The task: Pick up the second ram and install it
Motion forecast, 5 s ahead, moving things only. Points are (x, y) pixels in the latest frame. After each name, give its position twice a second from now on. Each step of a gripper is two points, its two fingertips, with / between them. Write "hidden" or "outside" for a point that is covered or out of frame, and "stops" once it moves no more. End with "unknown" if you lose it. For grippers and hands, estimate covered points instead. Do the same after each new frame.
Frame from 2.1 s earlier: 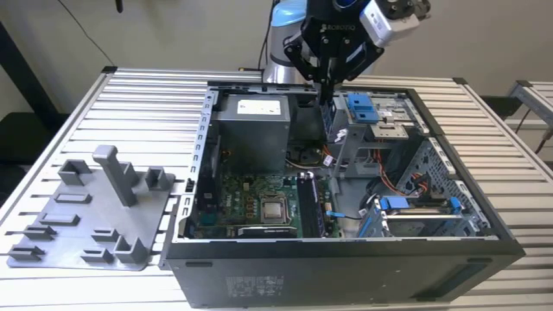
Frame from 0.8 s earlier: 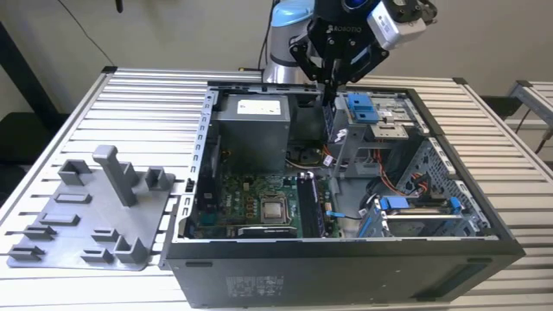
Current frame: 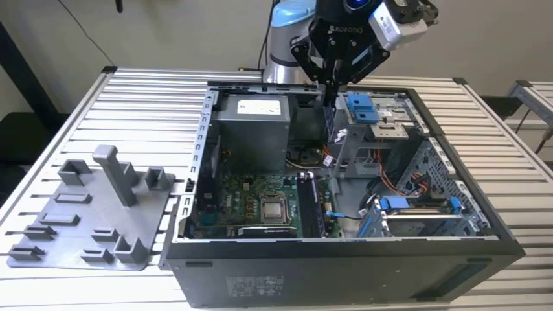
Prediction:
RAM stick with white label: (329, 111) (330, 112) (330, 113) (330, 114) (330, 117) (331, 119) (331, 121) (330, 122) stops
gripper: (329, 102)/(326, 102) (329, 103)/(326, 103) (330, 104)/(327, 104) (330, 106)/(328, 106) (331, 108)/(328, 108) (331, 110)/(328, 110) (330, 112)/(328, 112) stops

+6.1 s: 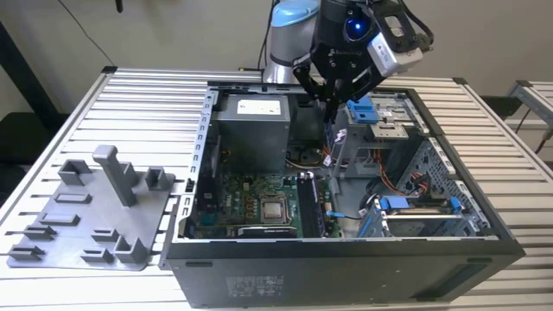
RAM stick with white label: (329, 127) (329, 128) (329, 129) (328, 130) (328, 132) (328, 133) (328, 135) stops
gripper: (329, 119)/(327, 118) (329, 120)/(327, 120) (329, 121)/(326, 121) (328, 122)/(326, 122) (328, 123)/(326, 123) (328, 125)/(326, 125) (329, 127)/(327, 127) stops

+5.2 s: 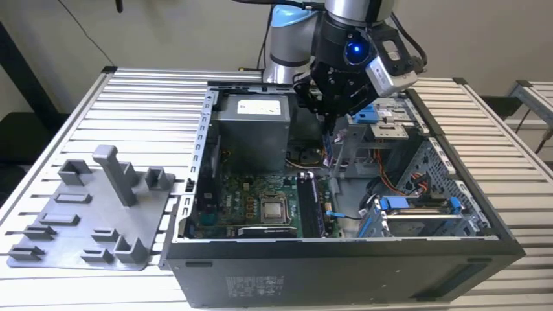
gripper: (327, 130)/(325, 130) (327, 131)/(325, 131) (327, 132)/(325, 132) (327, 134)/(324, 134) (326, 135)/(324, 135) (326, 136)/(324, 136) (326, 138)/(323, 138) stops

